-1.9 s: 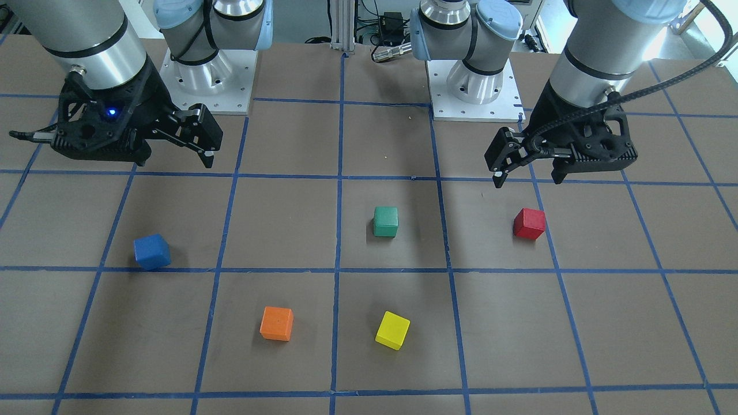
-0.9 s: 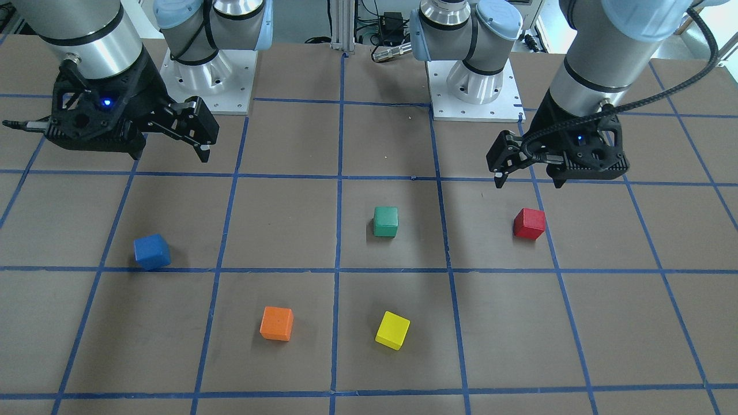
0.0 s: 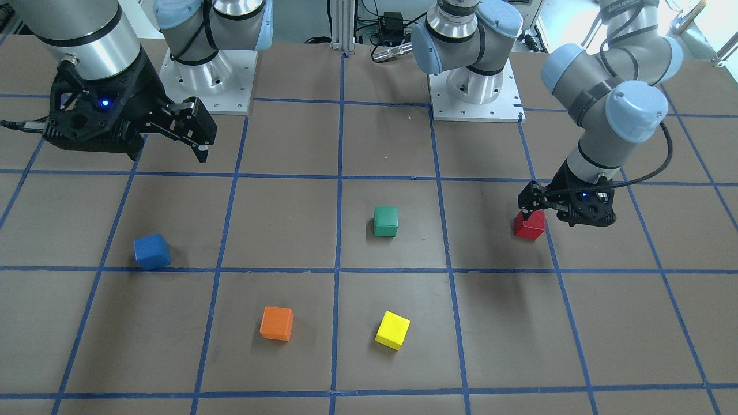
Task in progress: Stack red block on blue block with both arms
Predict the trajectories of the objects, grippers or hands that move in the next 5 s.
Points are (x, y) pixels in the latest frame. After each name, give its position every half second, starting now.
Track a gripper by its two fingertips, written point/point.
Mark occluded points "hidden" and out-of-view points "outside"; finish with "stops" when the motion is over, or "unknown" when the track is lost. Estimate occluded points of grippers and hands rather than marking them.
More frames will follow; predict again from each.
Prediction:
red block: (529, 224) (530, 224) (531, 225) (508, 229) (481, 235) (413, 237) (344, 240) (312, 241) stops
robot's left gripper: (563, 224)/(523, 218) (553, 227)/(516, 217) (547, 227)/(517, 220) (547, 229)/(523, 225) (475, 233)/(448, 230) (364, 239)/(338, 237) (328, 240)/(303, 238) (329, 240)/(299, 239) (385, 247)/(338, 247) (490, 230)/(439, 231) (564, 188)/(510, 188)
robot's right gripper: (201, 156)/(138, 154) (201, 156)/(138, 154) (201, 156)/(138, 154) (202, 156)/(139, 153) (202, 155)/(139, 153) (202, 155)/(139, 153) (202, 155)/(139, 153) (202, 155)/(139, 153) (212, 156)/(151, 153) (274, 188)/(220, 189) (324, 225)/(278, 230)

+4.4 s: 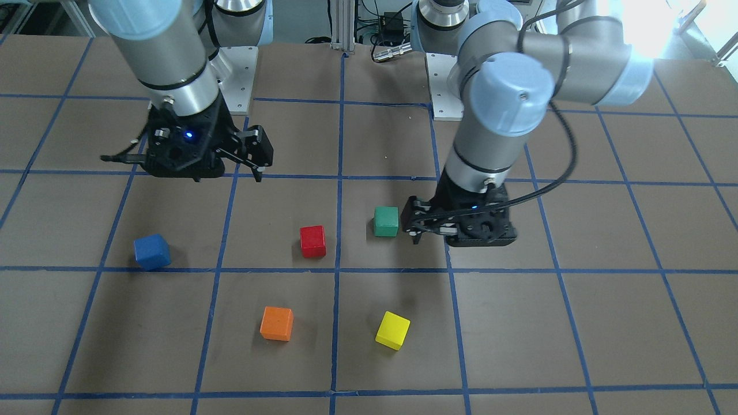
red block: (312, 241) (312, 241) (312, 241) (312, 241) (310, 242) (243, 237) (173, 232) (137, 232) (127, 235) (135, 239) (140, 241)
robot's left gripper: (478, 234)/(428, 236) (561, 191)/(506, 191) (575, 172)/(520, 173) (572, 172)/(517, 172) (567, 175)/(514, 175) (565, 179)/(512, 180) stops
robot's right gripper: (267, 183)/(212, 183) (321, 221)/(274, 226) (331, 250)/(289, 254) (328, 247)/(292, 251) (317, 248)/(293, 250) (283, 242)/(256, 244) (185, 236)/(154, 238) (138, 232)/(107, 239) (138, 241)/(108, 248) (148, 242)/(119, 249) (152, 243)/(123, 250)

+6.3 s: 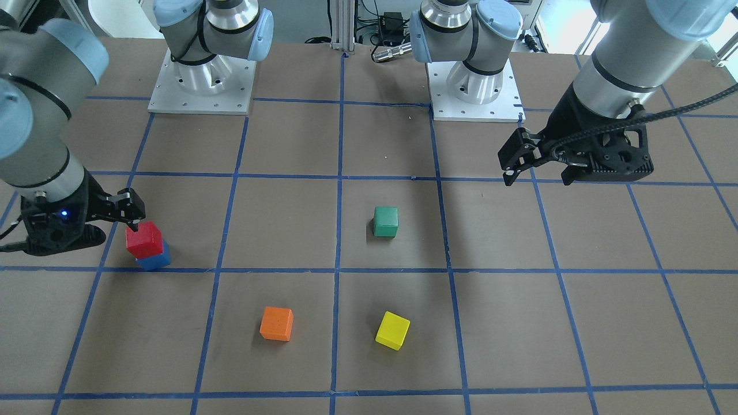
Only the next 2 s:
robot's left gripper: (562, 181)/(508, 181) (562, 179)/(508, 180) (561, 174)/(507, 174) (551, 171)/(496, 169) (547, 164)/(493, 162)
robot's right gripper: (133, 228)/(82, 238) (182, 179)/(124, 182) (214, 163)/(156, 165) (217, 165)/(158, 167) (218, 171)/(157, 171)

